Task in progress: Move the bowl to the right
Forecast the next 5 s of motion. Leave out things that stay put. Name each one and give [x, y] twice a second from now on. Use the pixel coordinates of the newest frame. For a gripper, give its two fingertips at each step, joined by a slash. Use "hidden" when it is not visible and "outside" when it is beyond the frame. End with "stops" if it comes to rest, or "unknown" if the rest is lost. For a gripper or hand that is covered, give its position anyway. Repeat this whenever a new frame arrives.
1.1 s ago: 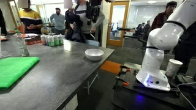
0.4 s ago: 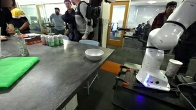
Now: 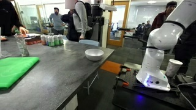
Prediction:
white bowl: [94, 54] [94, 54] [94, 55] [93, 55] [92, 55] [89, 54] [89, 50] [95, 49] [100, 49] [101, 49] [98, 48]
gripper: [99, 31]/[92, 33] [102, 42]/[94, 43] [102, 49]/[96, 50] [104, 53]/[97, 54] [99, 53]/[97, 53] [97, 52]/[96, 52] [97, 49]/[97, 49] [103, 49]/[103, 49] [108, 49]/[108, 48] [108, 49]/[108, 48] [105, 46]/[105, 46]

